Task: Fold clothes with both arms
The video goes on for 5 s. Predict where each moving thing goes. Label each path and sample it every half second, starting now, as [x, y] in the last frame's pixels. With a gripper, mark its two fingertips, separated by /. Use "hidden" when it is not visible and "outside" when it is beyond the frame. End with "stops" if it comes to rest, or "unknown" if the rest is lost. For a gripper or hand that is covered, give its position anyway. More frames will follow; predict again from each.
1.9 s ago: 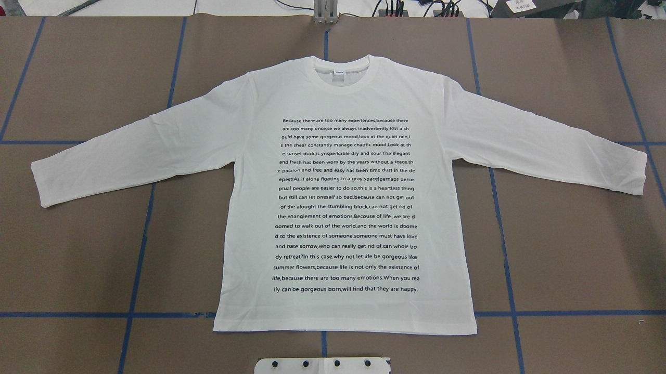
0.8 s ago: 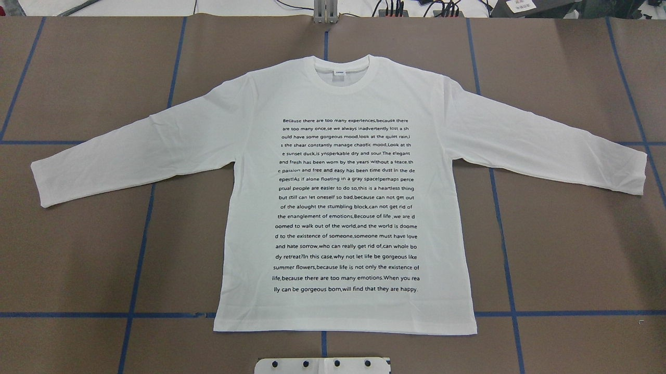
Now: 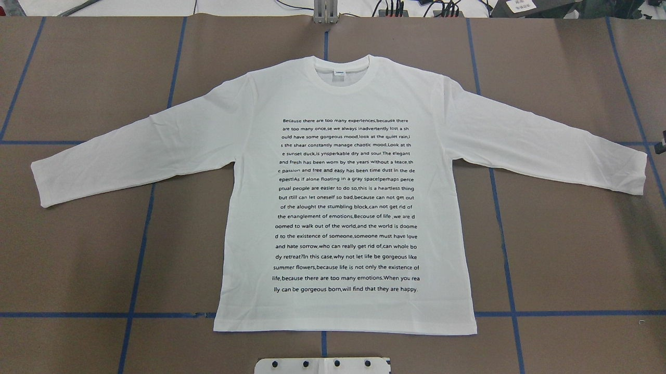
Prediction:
white long-sleeved shirt: [342, 190] [342, 190] [342, 190] [342, 190] [342, 190] [341, 190] [340, 190] [334, 190] [326, 190] [319, 191] [316, 192]
robot's right gripper: [657, 151]/outside [630, 159]/[660, 170] [624, 168]/[654, 179] [627, 174]/[654, 183] [637, 180]/[642, 181] [631, 169]/[632, 170] [612, 143]/[613, 143] [550, 101]/[550, 101] [434, 87]/[435, 87] [324, 88]/[325, 89] [266, 107]/[267, 107]

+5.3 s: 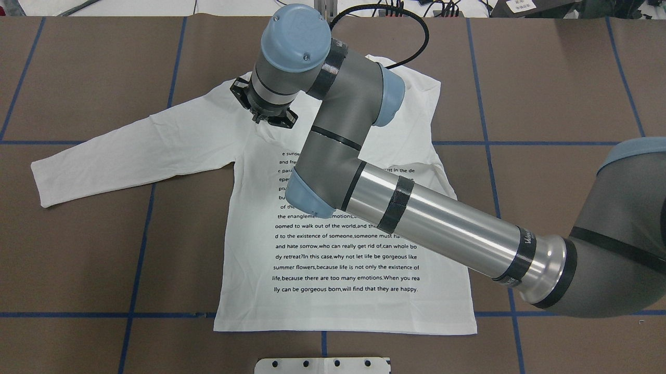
robot's left gripper: outside outside outside outside outside outside [1, 164]/[31, 165] [22, 163]/[47, 163] [28, 160]/[50, 161] [32, 161]/[50, 162] [42, 162]/[43, 162]
robot's right gripper: [258, 118]/[258, 119] [248, 124]/[249, 124] [241, 140]/[242, 140] [227, 145]/[241, 152] [222, 128]/[261, 150] [299, 116]/[335, 141] [333, 117]/[368, 141] [341, 119]/[376, 144] stops

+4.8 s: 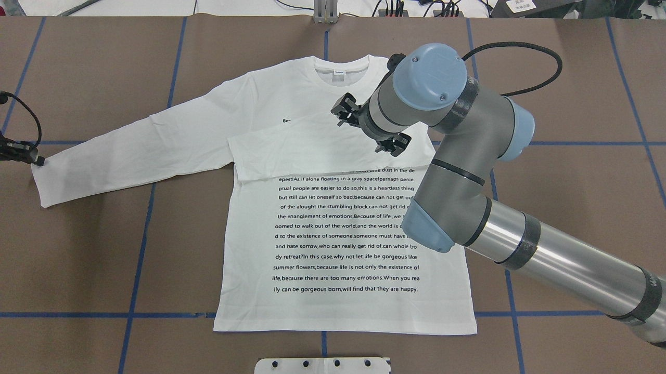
white long-sleeved shirt: [314, 192] [315, 192] [321, 193] [331, 195] [341, 198] stops
robot's left gripper: [35, 162]/[48, 163] [48, 157]/[48, 157] [90, 121]/[90, 121] [194, 92]/[194, 92] [320, 65]/[320, 65] [394, 81]/[395, 80] [422, 117]/[423, 117] [425, 128]/[426, 127] [435, 140]/[435, 140] [444, 140]/[448, 138] [440, 143]/[467, 127]
robot's right gripper: [342, 124]/[376, 147] [343, 122]/[377, 146] [375, 115]/[410, 136] [437, 106]/[474, 122] [488, 104]/[527, 117] [511, 104]/[551, 114] [514, 105]/[554, 115] stops

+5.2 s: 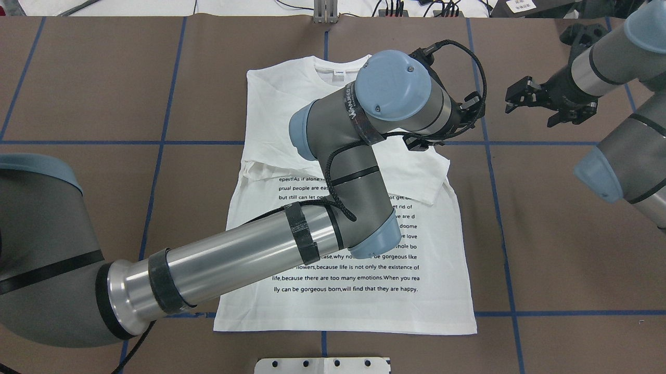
robot's left gripper: [442, 139]/[470, 123] [390, 138]/[415, 124] [314, 134]/[338, 125] [278, 134]/[302, 127] [273, 136]/[296, 130] [273, 137]/[296, 130] [272, 137]/[296, 130] [268, 139]/[292, 131] [237, 191]/[260, 181] [237, 267]/[262, 256] [208, 302]/[233, 290]
robot's right gripper: [506, 111]/[544, 124] [463, 156]/[500, 177] [437, 229]/[469, 258] [434, 286]/[461, 317] [456, 297]/[481, 327] [461, 307]/[486, 336] [465, 315]/[479, 331] [471, 323]/[472, 324] stops

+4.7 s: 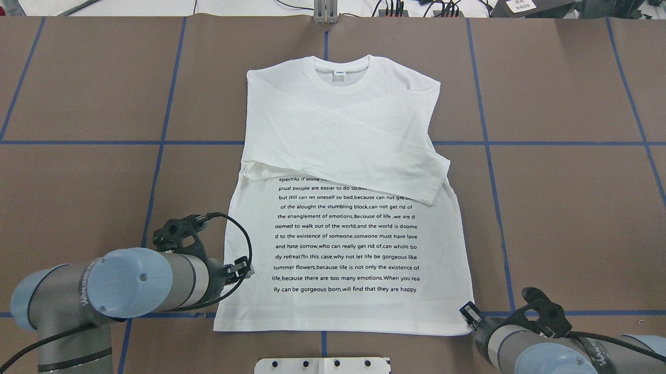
robot's left gripper: [225, 282]/[249, 271] [207, 307]/[232, 294] [208, 316]/[232, 303] [207, 320]/[231, 308] [207, 325]/[231, 313] [208, 331]/[230, 320] [209, 331]/[229, 321] [211, 331]/[229, 323] [222, 336]/[223, 336] [225, 340]/[226, 340] [225, 349]/[226, 349]

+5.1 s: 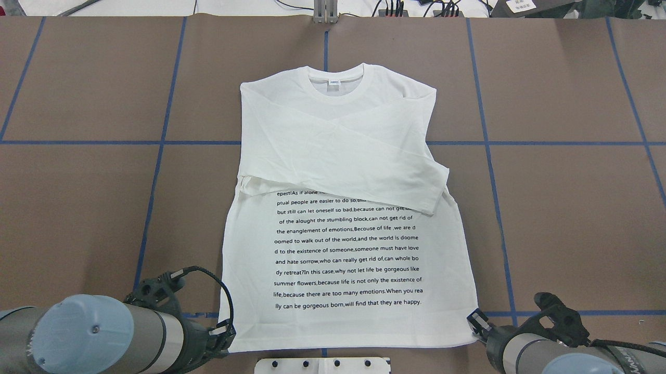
white long-sleeved shirt: [343, 213] [343, 206] [342, 181] [342, 160] [341, 144] [340, 138] [337, 133] [336, 131] [339, 131] [335, 129] [330, 127]
robot's left gripper: [225, 350]/[226, 349] [229, 310]/[230, 309] [234, 222]/[235, 222] [226, 153]/[226, 153] [223, 110]/[223, 110] [229, 88]/[230, 88] [228, 89]/[229, 88] [232, 87]/[232, 87] stops
robot's right gripper: [478, 331]/[479, 332] [477, 296]/[478, 297] [465, 229]/[466, 231] [463, 165]/[465, 166] [458, 127]/[460, 128] [451, 97]/[453, 98] [443, 87]/[444, 88] [441, 86]/[442, 87] [447, 83]/[448, 84] [444, 80]/[445, 81] [440, 79]/[442, 80]

